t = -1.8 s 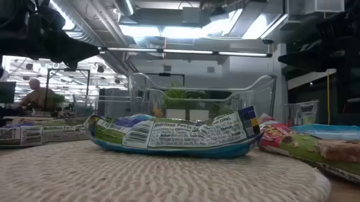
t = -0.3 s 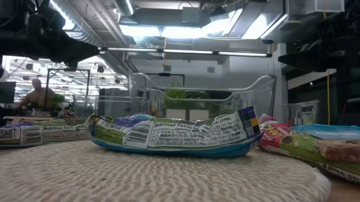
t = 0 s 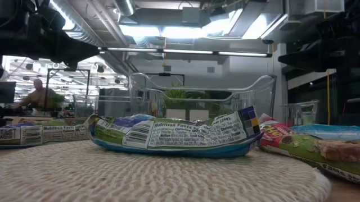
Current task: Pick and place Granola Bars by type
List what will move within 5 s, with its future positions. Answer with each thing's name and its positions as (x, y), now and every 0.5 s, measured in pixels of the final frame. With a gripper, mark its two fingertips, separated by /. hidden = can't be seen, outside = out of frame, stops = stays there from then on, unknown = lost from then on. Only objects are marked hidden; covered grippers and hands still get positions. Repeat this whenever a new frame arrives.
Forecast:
robot's right gripper: (277, 64)/(277, 64) (277, 64)/(277, 64) (277, 64)/(277, 64) (277, 64)/(277, 64) (277, 64)/(277, 64) (275, 60)/(275, 61) (276, 62)/(275, 62) (279, 53)/(279, 53) (279, 53)/(279, 54) (284, 47)/(284, 48) (290, 29)/(279, 40)

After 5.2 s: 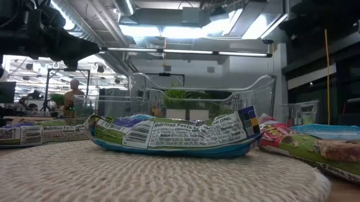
white wrapped granola bar: hidden hidden hidden hidden hidden hidden hidden hidden hidden (295, 102) (287, 68)
robot's right gripper: (289, 17)/(278, 32) (311, 46)/(299, 55) (316, 80)/(300, 84) (305, 99)/(294, 102) (297, 118)/(297, 115) (332, 142)/(337, 138) (307, 143)/(311, 141) (307, 142)/(307, 142) (303, 138)/(303, 138) (287, 93)/(287, 93) (282, 67)/(282, 67)

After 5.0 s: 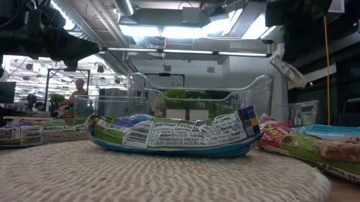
white wrapped granola bar: (287, 68) (271, 6) hidden hidden hidden hidden hidden (251, 24) (259, 55) (265, 77) (269, 84)
robot's right gripper: (282, 67)/(282, 67) outside outside outside outside outside outside (255, 20)/(255, 20) (267, 49)/(267, 49) (262, 78)/(262, 78) (257, 87)/(257, 87)

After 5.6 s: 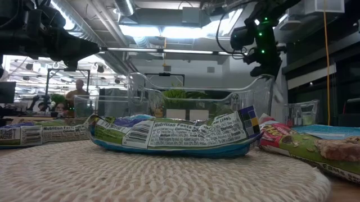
white wrapped granola bar: (274, 93) (273, 89) (264, 100) hidden hidden hidden hidden hidden hidden hidden hidden
robot's right gripper: (274, 83)/(274, 83) (273, 75)/(274, 74) (265, 88)/(265, 88) (264, 94)/(264, 94) (262, 94)/(263, 91) (256, 87)/(257, 82) (249, 65)/(252, 61) (233, 35)/(236, 33) (229, 43)/(231, 41) (231, 53)/(232, 51) (230, 47)/(231, 48)

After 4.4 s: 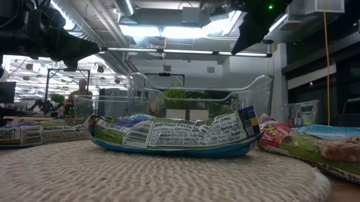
light blue and red granola bar: (333, 135) (333, 135) (333, 135) (333, 135) (333, 135) (333, 135) (333, 135) (333, 135) (333, 133) (333, 127) (340, 76)
robot's right gripper: (232, 56)/(234, 54) (230, 47)/(231, 47) (234, 46)/(234, 48) (265, 44)/(263, 51) (275, 49)/(274, 56) (311, 77)/(307, 83) (328, 95)/(323, 100) (328, 99)/(330, 111) (339, 159)/(341, 155) (340, 151)/(339, 151) outside

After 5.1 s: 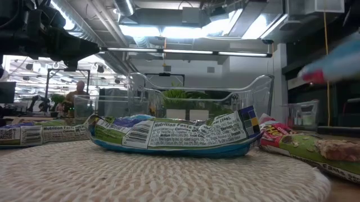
light blue and red granola bar: (342, 64) (318, 6) (241, 3) (217, 12) (210, 37) (213, 78) (211, 96) (209, 109) (207, 121) hidden hidden
robot's right gripper: outside outside outside (223, 12)/(222, 14) (218, 54)/(218, 55) (215, 86)/(215, 87) (214, 105)/(214, 105) (213, 108)/(213, 109) (213, 95)/(213, 98) outside/(239, 9) outside

